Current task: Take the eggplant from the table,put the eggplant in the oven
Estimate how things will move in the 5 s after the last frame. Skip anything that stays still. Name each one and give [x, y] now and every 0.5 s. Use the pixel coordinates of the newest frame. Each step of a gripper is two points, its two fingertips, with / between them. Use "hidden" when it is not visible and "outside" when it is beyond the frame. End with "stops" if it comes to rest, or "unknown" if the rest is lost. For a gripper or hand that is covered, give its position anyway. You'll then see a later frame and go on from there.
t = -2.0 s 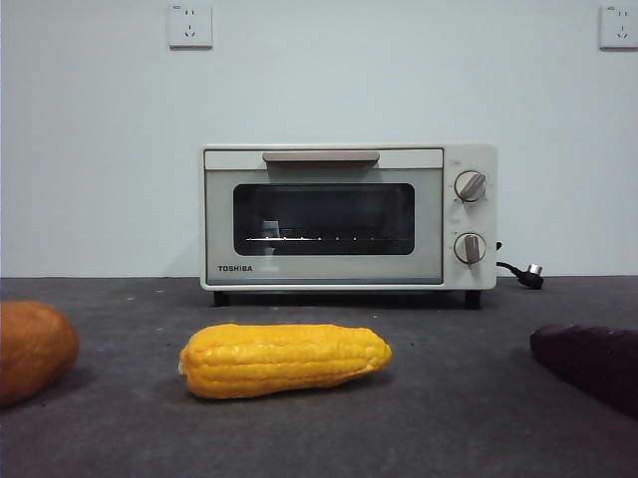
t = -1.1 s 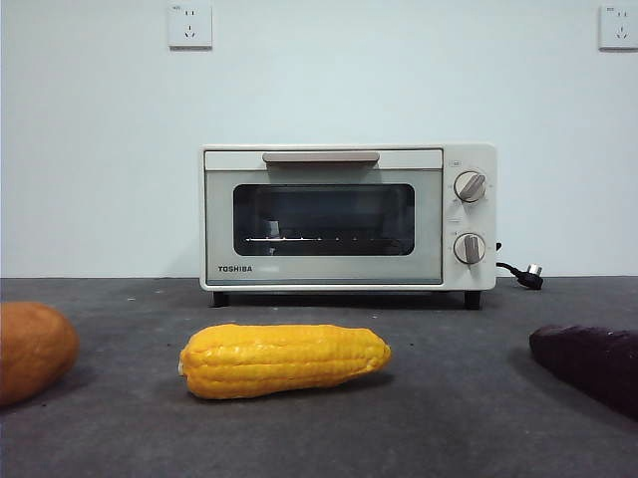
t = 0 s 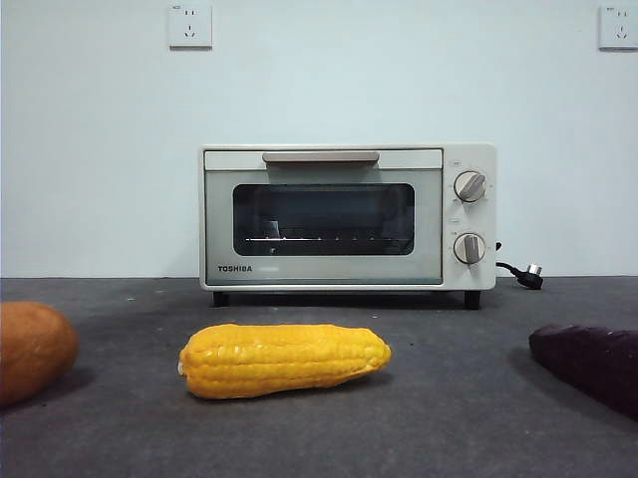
oven door with glass window: [323, 216] [323, 216] [323, 216] [323, 216] [323, 216] [323, 216] [323, 216] [323, 216] [323, 216] [323, 218] [322, 231]
left gripper: outside outside outside [212, 17]/[210, 19] [241, 68]/[239, 71] [273, 113]/[271, 116] [289, 128]/[287, 131] [295, 148]/[293, 151] [315, 150]/[313, 153] [355, 154]/[352, 157] [401, 188]/[398, 192]

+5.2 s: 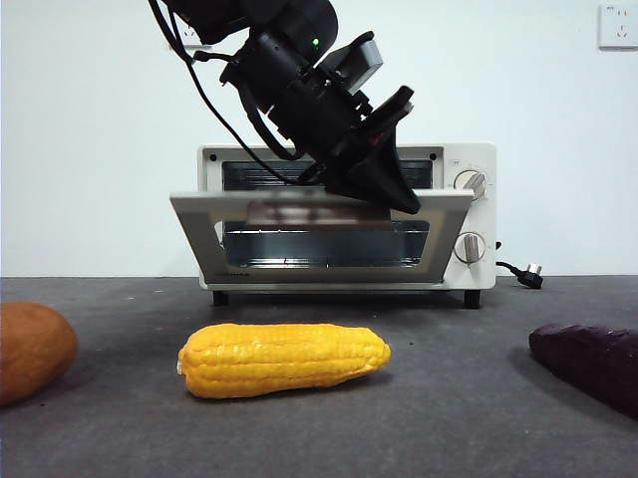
purple eggplant: [610, 370] [610, 370] [610, 370] [610, 370] [610, 370] [610, 370] [609, 371] [603, 286] [497, 214] [342, 177] [342, 201]
oven door with glass window: [322, 238] [321, 291] stops
left gripper: [420, 207]/[416, 211] [424, 148]/[420, 151] outside outside outside outside outside outside outside outside outside
right gripper: outside outside outside [570, 129]/[584, 108] [584, 242]/[598, 221] [621, 364]/[626, 333] [636, 399]/[636, 368] [626, 313]/[636, 294] [500, 225]/[520, 230] [318, 169]/[347, 203] [317, 199]/[340, 223]

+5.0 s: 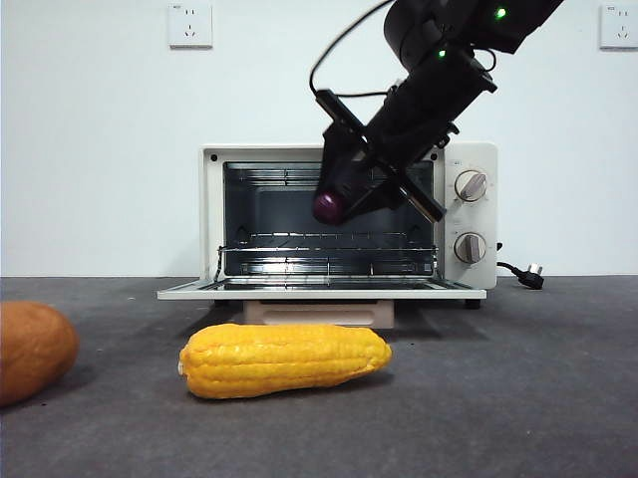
purple eggplant: [341, 201] [367, 203] [351, 228] stops
left gripper: outside outside outside outside outside outside outside [92, 1]/[89, 4] [119, 143]/[116, 147] [141, 264]/[137, 268] [151, 293]/[148, 298]
right gripper: [315, 199]/[339, 223] [345, 200]/[367, 221] [338, 185]/[367, 212] [346, 115]/[381, 144] [418, 15]/[457, 24] outside outside outside outside outside outside

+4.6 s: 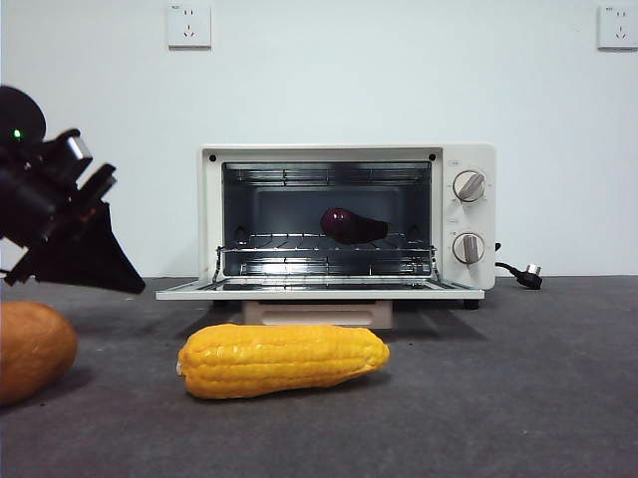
oven door with glass window: [321, 291] [321, 291] [321, 291] [322, 278] [323, 242] [323, 220] stops
left gripper: [145, 287]/[141, 292] [153, 295]/[150, 300] [166, 308]/[162, 313] [187, 302]/[183, 307] [208, 246]/[206, 250] [221, 184]/[219, 188] [216, 134]/[214, 138] outside outside outside outside

